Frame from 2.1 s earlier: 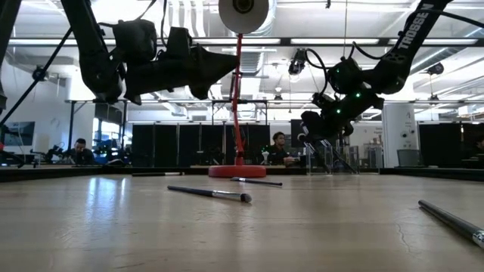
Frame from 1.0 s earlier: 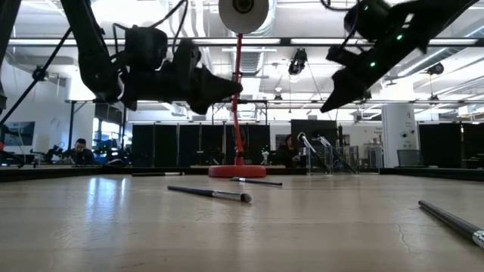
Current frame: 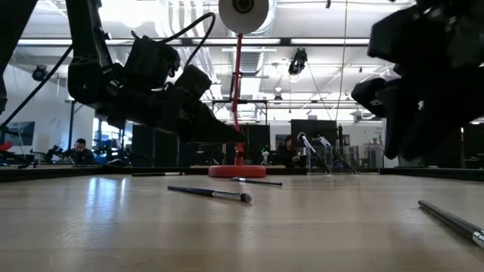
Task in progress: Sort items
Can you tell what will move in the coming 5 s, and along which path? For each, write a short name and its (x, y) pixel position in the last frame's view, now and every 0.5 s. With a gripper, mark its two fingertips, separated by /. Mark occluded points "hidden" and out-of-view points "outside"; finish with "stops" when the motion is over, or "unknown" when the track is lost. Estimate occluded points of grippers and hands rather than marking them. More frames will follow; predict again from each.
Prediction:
slim black makeup brush with silver ferrule: (457, 223) (457, 223) (395, 223) (350, 187) (307, 113) (280, 44) (269, 21) (264, 16) (262, 15) (259, 40) (260, 46)
robot's left gripper: (242, 139)/(242, 139) (241, 140)/(241, 140) (241, 141)/(241, 141) (238, 128)/(238, 128) (221, 100)/(220, 99) (243, 52)/(242, 47) (255, 14)/(253, 8) (255, 6)/outside (261, 1)/outside (262, 55)/(262, 55) (264, 53)/(264, 53)
robot's right gripper: (408, 157)/(394, 156) (442, 192)/(408, 187) (423, 204)/(415, 203) (397, 198)/(397, 198) (343, 139)/(343, 139) (299, 65)/(299, 65) (273, 37)/(273, 37) (270, 35)/(270, 35) (269, 32)/(269, 32) (279, 34)/(280, 37) (266, 27)/(267, 32)

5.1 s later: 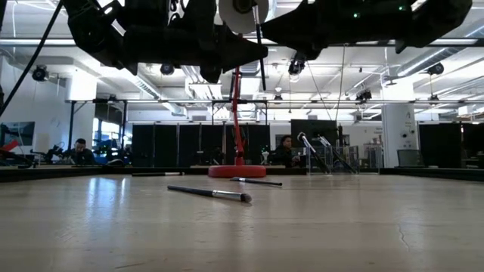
slim black makeup brush with silver ferrule: (260, 46) (263, 47) (286, 69) (305, 106) (311, 129) (313, 143) (315, 152) stops
robot's left gripper: (264, 53)/(264, 53) (264, 54)/(264, 54) (253, 62)/(255, 58) (237, 58)/(238, 56) (237, 57)/(238, 55) (237, 57)/(238, 56) (237, 61)/(238, 60) (233, 71)/(233, 69) (222, 104)/(222, 104) (233, 143)/(231, 143) (233, 167)/(228, 167)
robot's right gripper: (262, 29)/(263, 34) (251, 33)/(251, 33) (276, 50)/(276, 50) (304, 100)/(304, 100) (303, 128)/(303, 128) (305, 130)/(305, 130) (307, 130)/(311, 130) (310, 110)/(310, 110) (318, 84)/(318, 84) stops

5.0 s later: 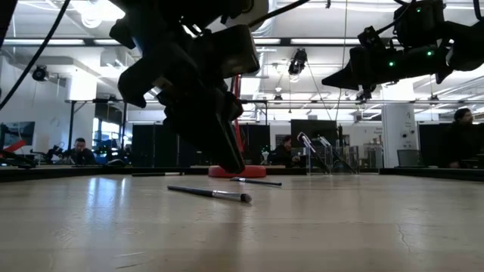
black makeup brush with angled bristles: (209, 193) (210, 193) (215, 185) (225, 164) (236, 143) (248, 98) (262, 115) (303, 181) (373, 186) (429, 189) (462, 187)
robot's left gripper: (233, 167)/(228, 167) (235, 180)/(230, 181) (238, 195)/(233, 197) (253, 183)/(253, 183) (279, 118)/(279, 118) (258, 52)/(258, 52) (253, 30)/(253, 30) (249, 88)/(249, 88) (243, 105)/(243, 105) (245, 125)/(245, 125) (245, 125)/(245, 125)
robot's right gripper: (321, 83)/(321, 83) (321, 83)/(321, 83) (321, 82)/(321, 82) (321, 82)/(321, 82) (321, 83)/(321, 83) (320, 82)/(320, 82) (303, 71)/(303, 72) (289, 88)/(288, 91) (342, 147)/(331, 148) (412, 172)/(392, 171) (475, 185)/(445, 183)

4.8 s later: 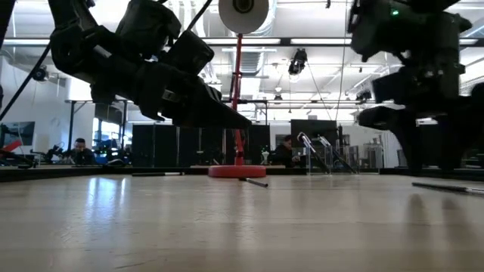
black makeup brush with angled bristles: (451, 188) (479, 184) hidden hidden hidden hidden hidden hidden hidden hidden (428, 182)
robot's right gripper: (447, 176)/(421, 175) (472, 172)/(443, 170) outside outside outside outside outside outside outside (482, 170)/(478, 170) (436, 181)/(423, 177)

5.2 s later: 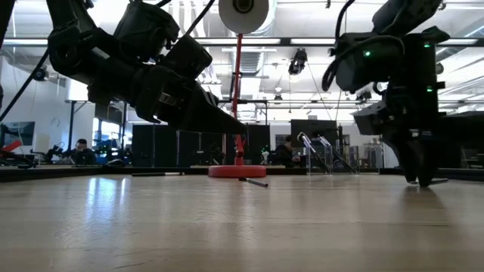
black makeup brush with angled bristles: (428, 182) (436, 183) (384, 161) (311, 100) (318, 117) (318, 134) (318, 146) (317, 150) stops
robot's left gripper: (241, 130)/(241, 130) (240, 130)/(240, 130) (224, 105)/(224, 105) (221, 98)/(221, 98) (221, 98)/(221, 98) (221, 98)/(221, 98) (221, 99)/(221, 99) (221, 99)/(221, 99) (220, 105)/(220, 105) stops
robot's right gripper: (423, 185)/(413, 182) (419, 188)/(418, 188) (351, 143)/(351, 143) (300, 72)/(300, 72) (312, 91)/(313, 91) (310, 112)/(310, 112) (310, 121)/(310, 121) (307, 120)/(311, 121) (307, 119)/(307, 119) (301, 120)/(301, 120) (302, 128)/(303, 128)

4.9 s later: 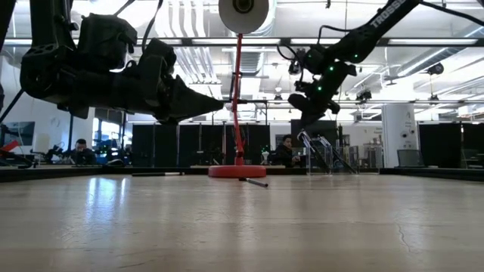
small thin black makeup brush: (253, 182) (253, 182) (253, 182) (253, 182) (253, 182) (253, 182) (256, 181) (264, 181) stops
robot's left gripper: (220, 107)/(220, 107) (221, 107)/(221, 107) (220, 108)/(220, 108) (209, 134)/(209, 134) (231, 151)/(231, 151) (239, 171)/(241, 171) (241, 180)/(243, 181) (242, 180)/(242, 180) stops
robot's right gripper: (301, 127)/(301, 127) (302, 125)/(302, 125) (305, 122)/(305, 122) (317, 100)/(317, 100) (326, 88)/(326, 88) (326, 88)/(326, 89) (326, 89)/(326, 89) (325, 92)/(325, 92) (312, 135)/(312, 135) (285, 167)/(288, 168) (283, 183)/(284, 183)

